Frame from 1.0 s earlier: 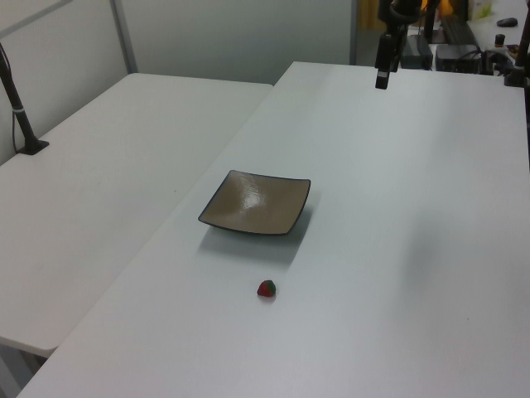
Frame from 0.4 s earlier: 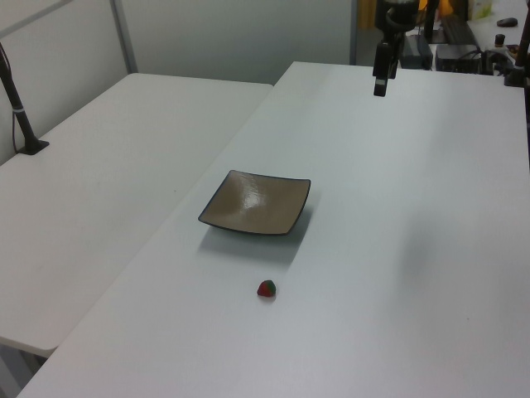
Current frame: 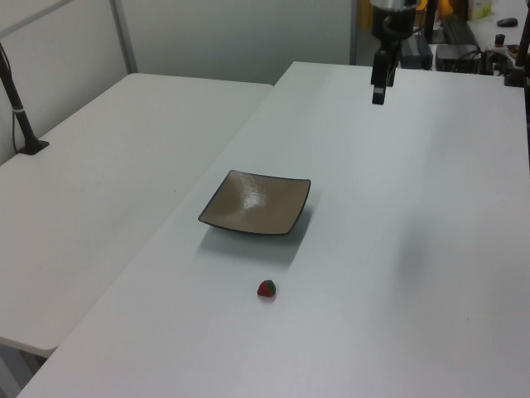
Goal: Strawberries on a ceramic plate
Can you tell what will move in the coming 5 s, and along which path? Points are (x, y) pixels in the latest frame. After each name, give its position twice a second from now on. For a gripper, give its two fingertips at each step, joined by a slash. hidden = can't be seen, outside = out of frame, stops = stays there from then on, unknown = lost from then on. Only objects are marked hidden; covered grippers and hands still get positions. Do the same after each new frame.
red strawberry: (267, 289) (267, 289) (267, 289) (267, 289) (267, 289) (267, 289) (267, 289) (266, 289) (266, 264) (287, 179) (305, 130)
gripper: (387, 88)/(378, 105) (358, 129)/(352, 148) (336, 162)/(330, 183) (302, 212)/(296, 236) (275, 242)/(269, 267) (268, 266)/(264, 294) (264, 274)/(262, 302) (262, 287)/(262, 298) (258, 267)/(258, 277) (281, 183)/(279, 192) (303, 129)/(301, 136)

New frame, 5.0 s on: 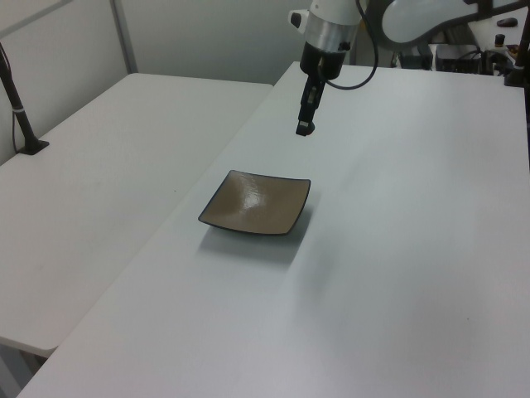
red strawberry: (306, 128) (273, 143) (258, 175) (256, 200) (255, 207) stops
gripper: (304, 128)/(302, 135) (272, 139)/(270, 146) (255, 175)/(252, 182) (254, 189)/(250, 199) (258, 180)/(250, 201) (262, 154)/(254, 174) (335, 102)/(328, 121) (404, 65)/(397, 84) (422, 70)/(413, 85) (395, 65)/(383, 77) (394, 63)/(385, 75)

